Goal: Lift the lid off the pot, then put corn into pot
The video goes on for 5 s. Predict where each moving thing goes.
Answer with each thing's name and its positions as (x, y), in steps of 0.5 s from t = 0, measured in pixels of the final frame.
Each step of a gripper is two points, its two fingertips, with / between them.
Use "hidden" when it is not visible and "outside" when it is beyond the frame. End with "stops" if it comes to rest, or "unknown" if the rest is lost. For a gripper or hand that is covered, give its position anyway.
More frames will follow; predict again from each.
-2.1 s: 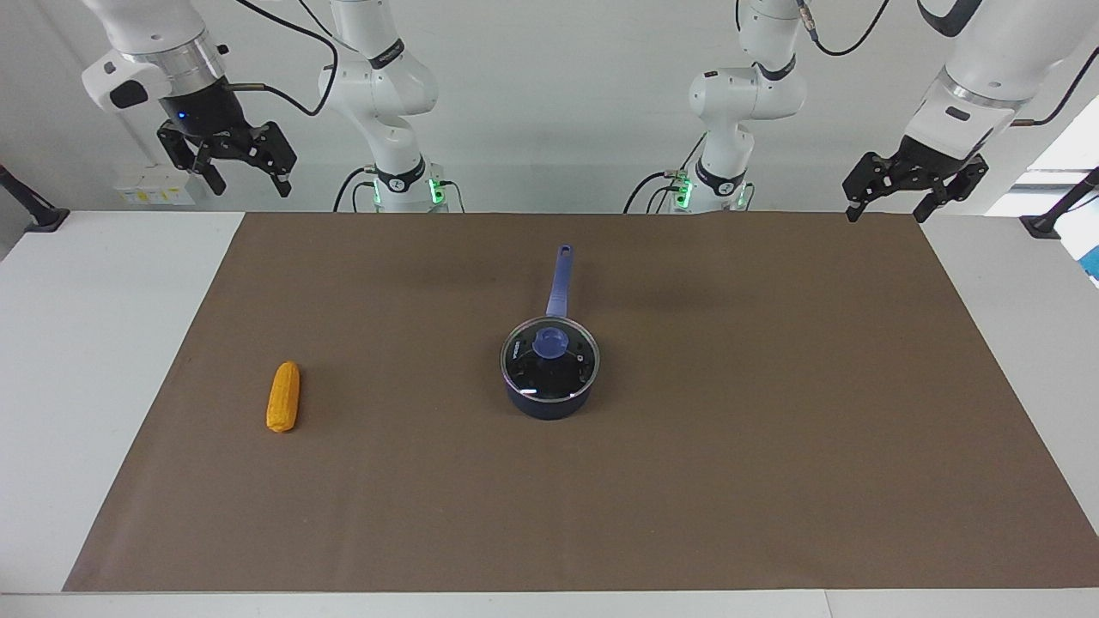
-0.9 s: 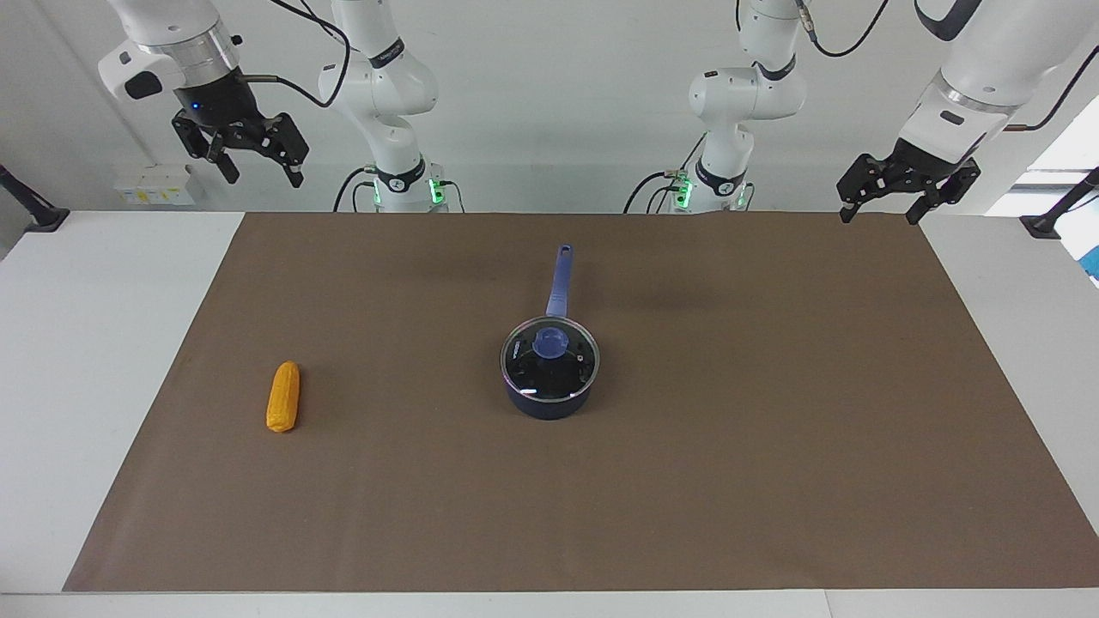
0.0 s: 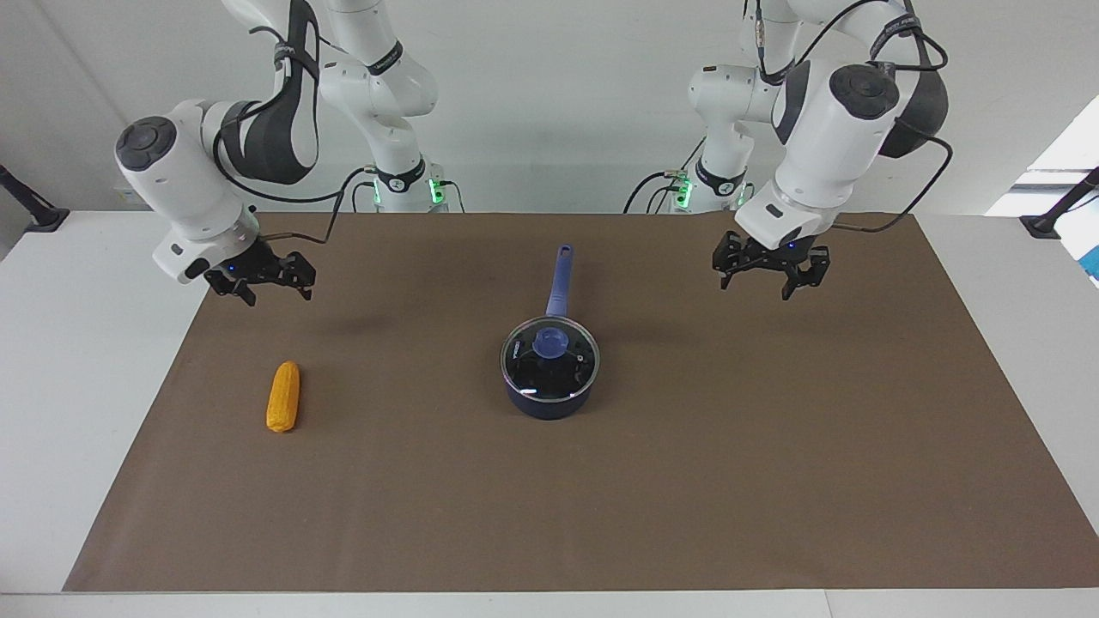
yellow corn cob: (283, 397) (283, 397) (283, 397) (283, 397) (283, 397) (283, 397) (283, 397) (284, 367) (313, 337) (416, 337) (514, 347)
glass lid with blue knob: (549, 357) (549, 357) (549, 357) (549, 357) (549, 357) (550, 357) (550, 355) (571, 353) (614, 357) (681, 371) (725, 361)
robot's left gripper: (727, 287)/(783, 296) (647, 315)/(699, 326) (586, 318)/(636, 330) (542, 328)/(593, 338) (525, 350)/(574, 358) (530, 349)/(579, 356) (538, 354)/(564, 357) (547, 343)/(572, 345) (602, 354)/(628, 354) (672, 375)/(697, 371) (713, 363)/(736, 360)
robot's right gripper: (254, 302)/(306, 297) (252, 375)/(302, 370) (255, 396)/(306, 390) (259, 404)/(309, 399) (277, 407)/(297, 405) (277, 407)/(297, 405) (277, 407)/(297, 405) (270, 378)/(291, 375) (302, 343)/(324, 340) (413, 336)/(435, 335) (506, 350)/(526, 350)

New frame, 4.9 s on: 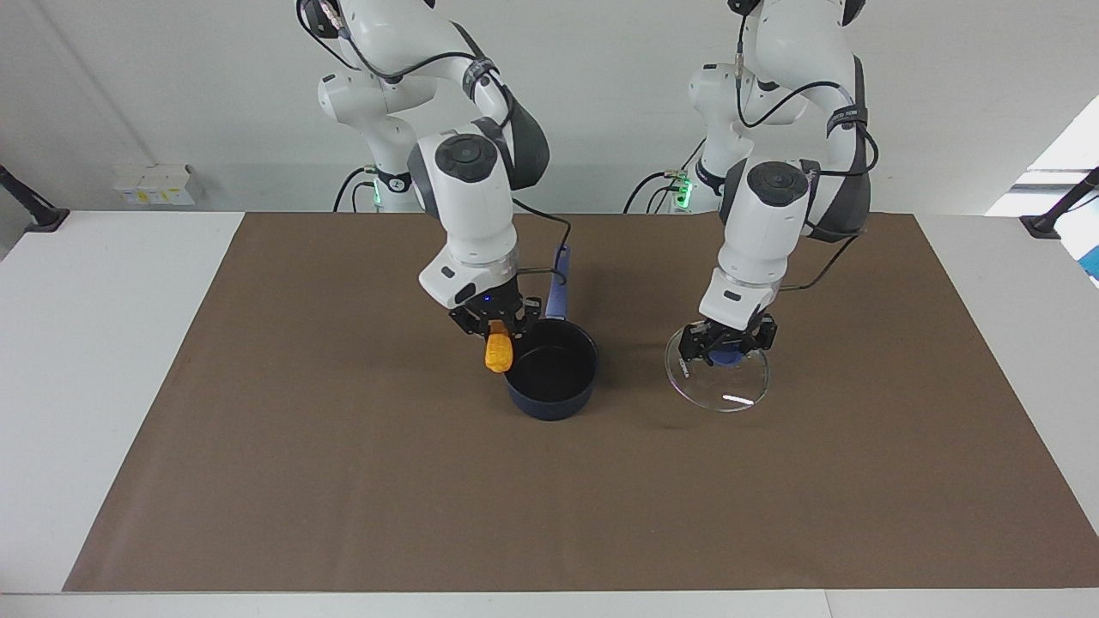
yellow corn cob: (498, 342) (555, 360) (554, 368) (550, 372) stops
glass lid with blue knob: (718, 367) (742, 345) (772, 339) stops
robot's left gripper: (705, 372)/(729, 368) (731, 347)/(753, 344) (766, 339)/(787, 337) (760, 342)/(788, 340) (755, 341)/(800, 337) (759, 340)/(808, 336) (793, 330)/(842, 329) (814, 290)/(868, 290) (828, 255)/(885, 255) (827, 239)/(884, 240) (830, 234)/(889, 240)
robot's right gripper: (484, 344)/(505, 344) (550, 363)/(571, 363) (544, 372)/(563, 374) (541, 376)/(560, 377) (533, 375)/(570, 377) (509, 365)/(562, 368) (436, 308)/(493, 314) (356, 243)/(413, 252) (290, 195)/(347, 206) (210, 172)/(271, 179) (220, 191)/(280, 197)

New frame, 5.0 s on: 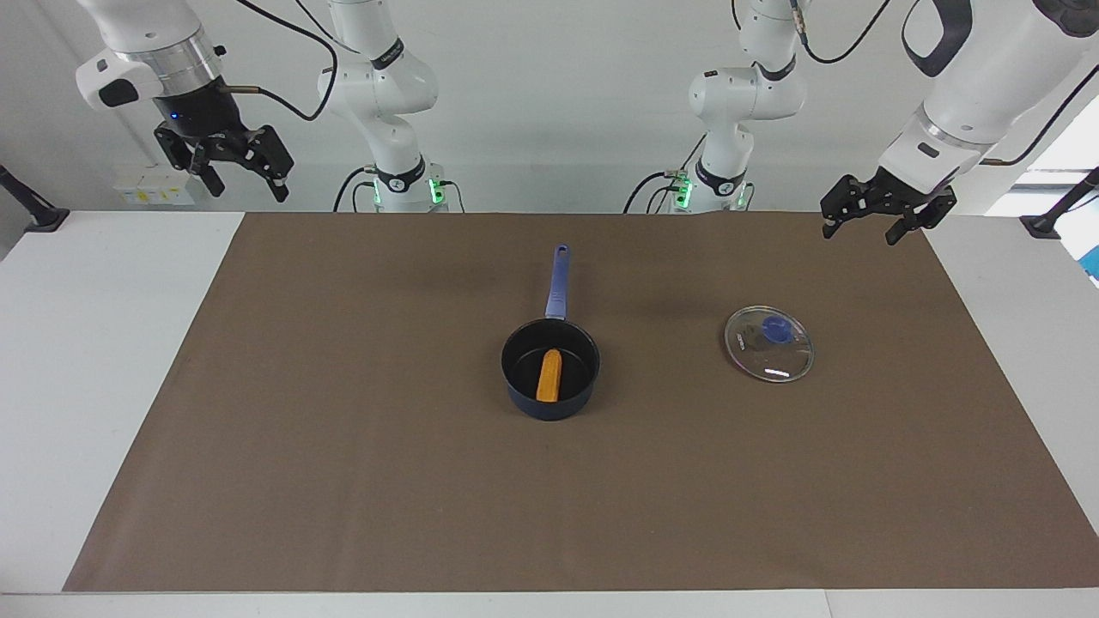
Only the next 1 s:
robot's left gripper: (830, 234)/(889, 240) (845, 214)/(908, 218) (845, 214)/(908, 219)

